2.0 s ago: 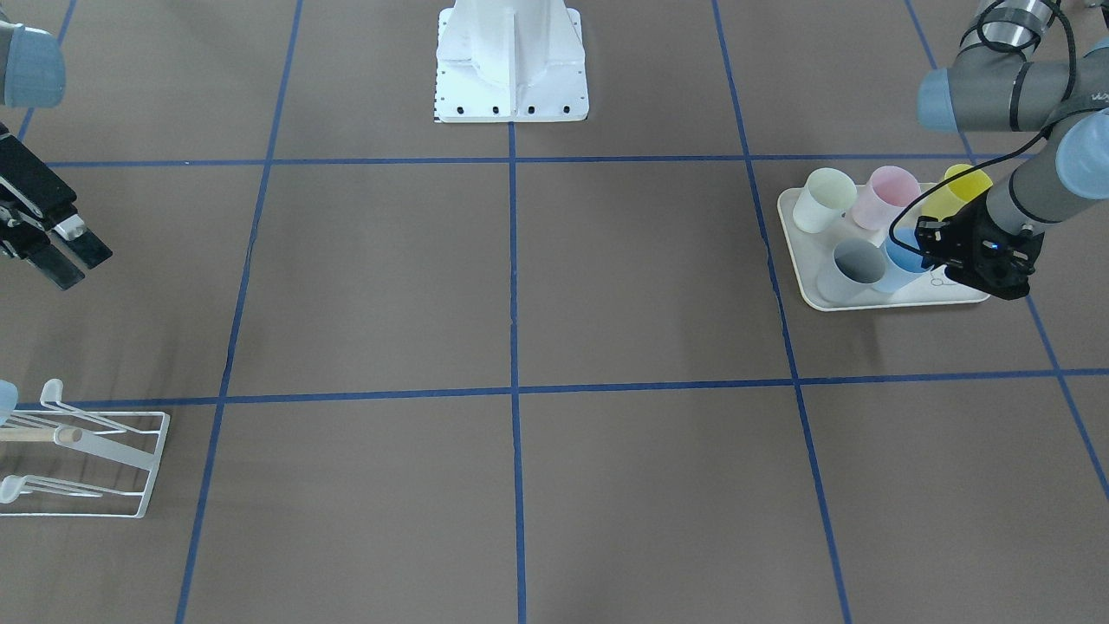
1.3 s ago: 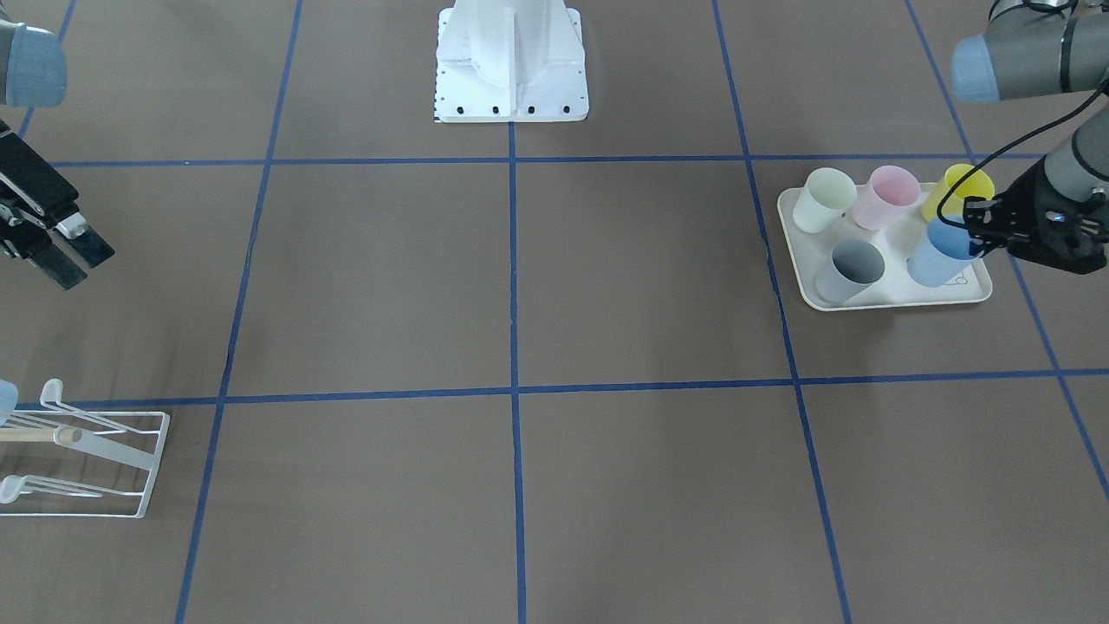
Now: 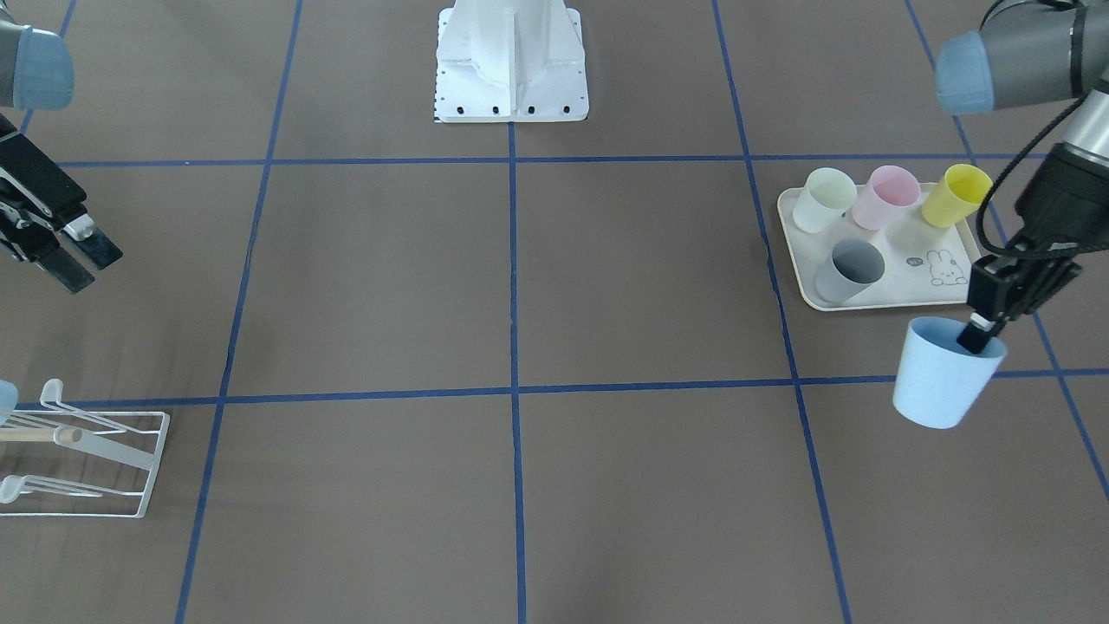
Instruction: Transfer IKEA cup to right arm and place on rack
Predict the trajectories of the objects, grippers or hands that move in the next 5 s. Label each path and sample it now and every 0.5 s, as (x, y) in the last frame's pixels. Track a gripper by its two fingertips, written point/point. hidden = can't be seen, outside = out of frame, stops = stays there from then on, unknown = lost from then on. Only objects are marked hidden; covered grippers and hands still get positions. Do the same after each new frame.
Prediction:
light blue cup: (946, 371) (782, 311) (729, 274) (696, 241) (643, 215) (586, 192) (528, 169) (509, 162) (495, 158) (486, 154) (488, 152)
robot's left gripper: (970, 342)/(969, 343) (794, 292)/(793, 292) (732, 249)/(732, 249) (706, 234)/(706, 233) (607, 196)/(608, 195) (551, 173)/(552, 172) (528, 164)/(529, 164) (504, 151)/(504, 151) (493, 150)/(494, 150) stops
robot's right gripper: (115, 265)/(89, 288) (205, 253)/(176, 283) (359, 209)/(340, 249) (450, 171)/(432, 218) (469, 161)/(451, 210) (473, 156)/(457, 206) (479, 155)/(463, 204) (487, 155)/(470, 203) stops

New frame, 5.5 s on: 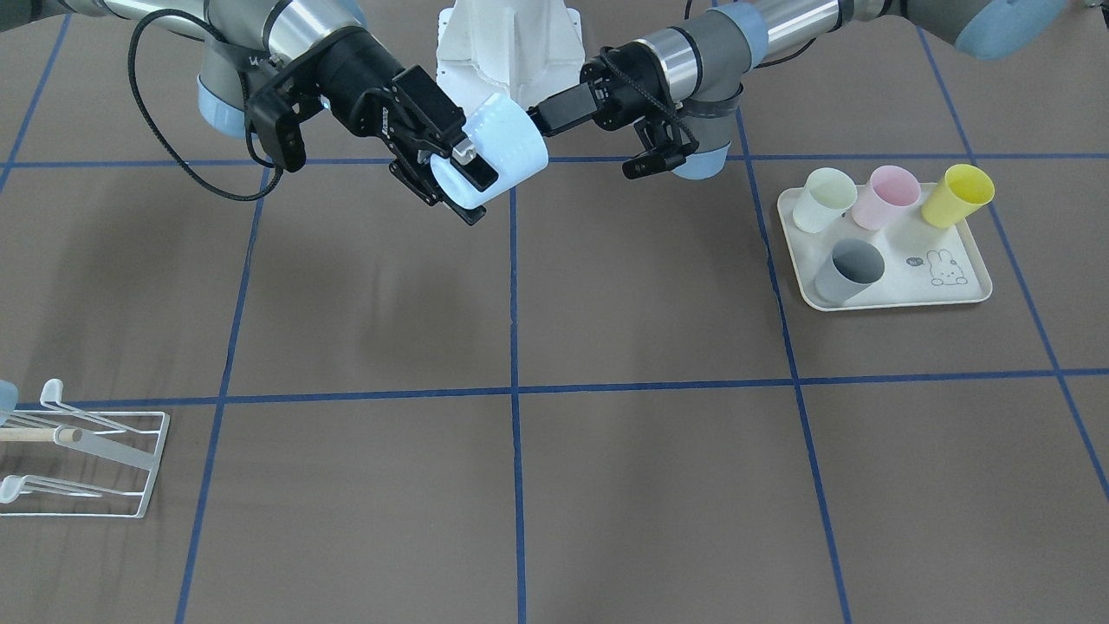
light blue cup: (490, 151) (427, 193) (364, 234) (214, 311) (23, 406) hidden hidden hidden hidden hidden hidden
robot's left gripper: (488, 143)/(490, 142) (486, 145)/(507, 131) (497, 150)/(522, 132) (535, 171)/(551, 146) (632, 186)/(636, 151) (689, 185)/(689, 146) (697, 187)/(697, 150) stops
robot's right gripper: (493, 186)/(481, 218) (486, 196)/(475, 227) (397, 254)/(390, 284) (172, 392)/(164, 413) outside outside outside outside outside outside outside

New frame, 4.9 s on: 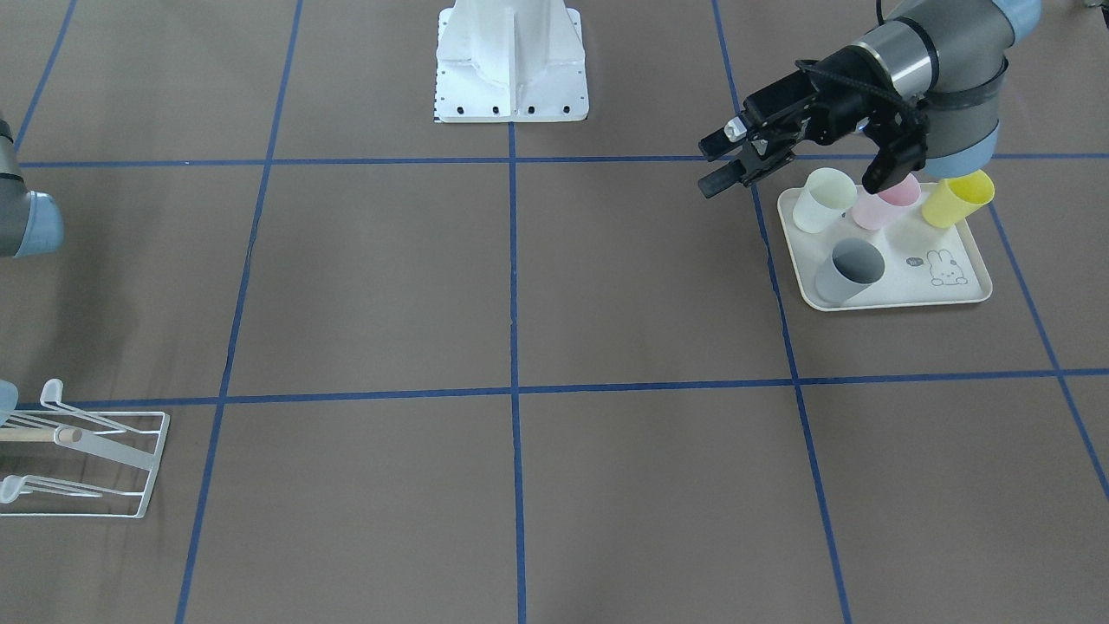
robot's left gripper: (699, 187)/(698, 152) (698, 187)/(698, 152) (737, 202)/(726, 166) (873, 219)/(846, 179) (930, 241)/(888, 208) (1014, 277)/(940, 258) (1020, 269)/(946, 250) (945, 266)/(883, 242) (909, 264)/(854, 240) (891, 265)/(856, 249) (884, 271)/(857, 259)
robot's right gripper: outside outside outside outside outside outside (18, 326)/outside (48, 314)/(5, 342) (62, 309)/(19, 339) (77, 306)/(33, 336) (81, 304)/(37, 335)

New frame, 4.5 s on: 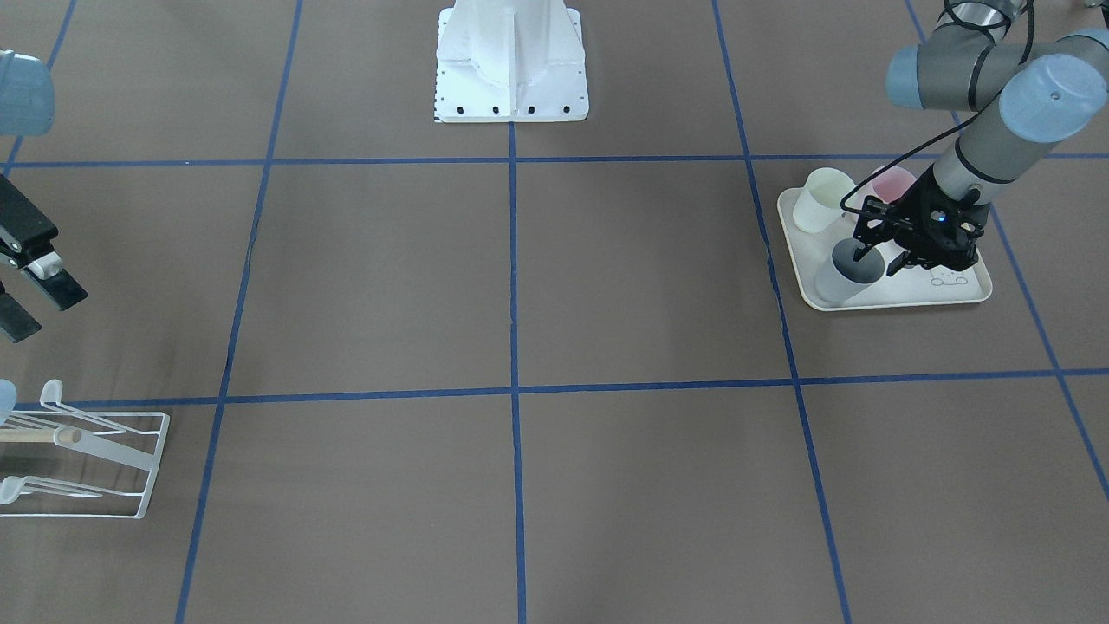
grey cup: (849, 270) (849, 270) (874, 279) (904, 290) (934, 301) (883, 329) (801, 300) (720, 271) (648, 246) (589, 224) (531, 203)
robot's left gripper: (891, 265)/(856, 249) (884, 272)/(857, 259) (876, 273)/(864, 268) (900, 262)/(899, 262) (969, 293)/(968, 292) (907, 321)/(906, 321) (776, 297)/(775, 297) (697, 259)/(697, 259) (650, 239)/(651, 239) (571, 205)/(571, 205) (525, 205)/(526, 204)
robot's right gripper: (77, 306)/(33, 336) (81, 304)/(38, 335) (87, 300)/(42, 332) (89, 294)/(44, 329) (101, 285)/(56, 320) (140, 281)/(99, 314) (193, 266)/(162, 299) (315, 218)/(296, 260) (421, 152)/(414, 207) (440, 151)/(433, 206) (450, 159)/(442, 212)

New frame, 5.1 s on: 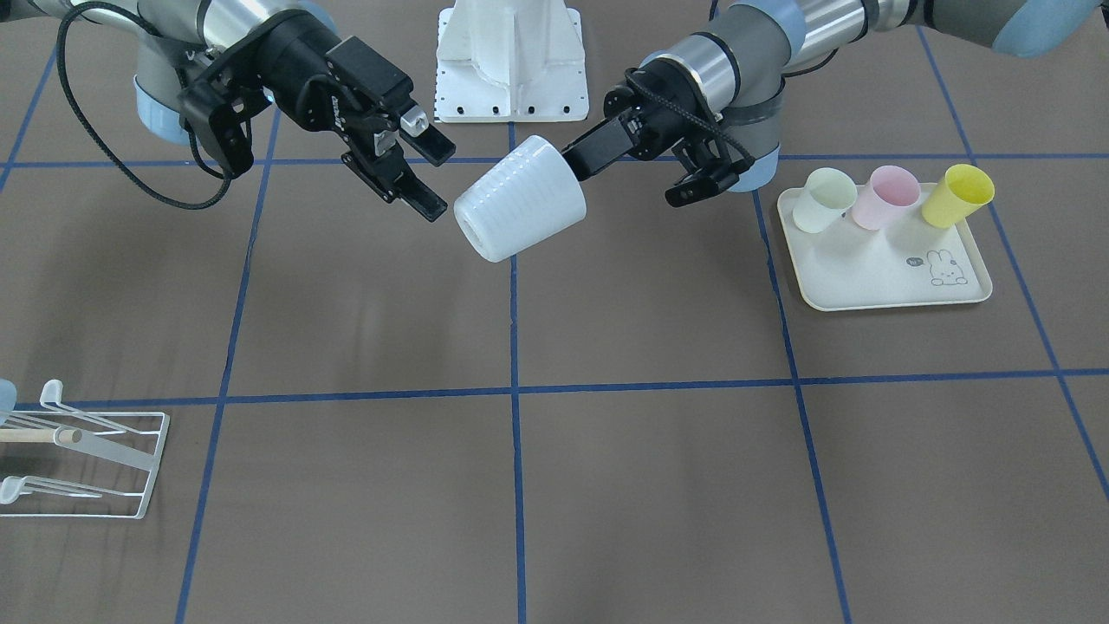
grey cup: (520, 199) (495, 185) (477, 174) (466, 166) (463, 166) (460, 165) (460, 162) (461, 159) (400, 172) (317, 192) (233, 211)
robot's left gripper: (518, 202)/(519, 202) (493, 188)/(493, 187) (479, 178)/(479, 178) (467, 171)/(468, 171) (466, 171)/(466, 170) (463, 169)/(464, 169) (462, 169)/(463, 168) (461, 167)/(462, 167) (455, 163)/(466, 147) (462, 159)/(480, 130) (477, 157)/(490, 120)
robot's right gripper: (451, 159)/(443, 212) (457, 163)/(448, 215) (460, 167)/(451, 217) (460, 167)/(451, 218) (460, 167)/(452, 218) (459, 169)/(452, 220) (460, 170)/(454, 220) (463, 174)/(457, 219) (468, 182)/(463, 218) (441, 190)/(438, 228) (264, 235)/(271, 272)

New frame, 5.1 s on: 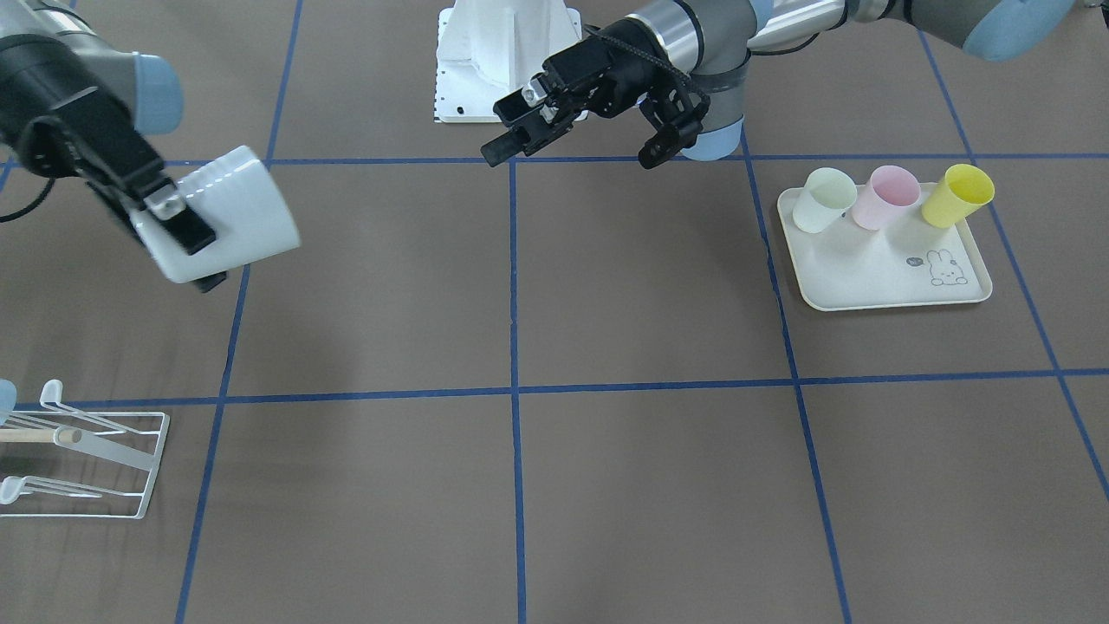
grey cup: (218, 215) hidden hidden hidden hidden (2, 366) (3, 374) (4, 383) (7, 389) (16, 395) (25, 401)
robot's left gripper: (485, 158)/(496, 119) (549, 198)/(539, 160) (635, 220)/(620, 185) (670, 226)/(652, 192) stops
robot's right gripper: (212, 246)/(222, 282) outside outside outside outside outside outside outside outside outside outside

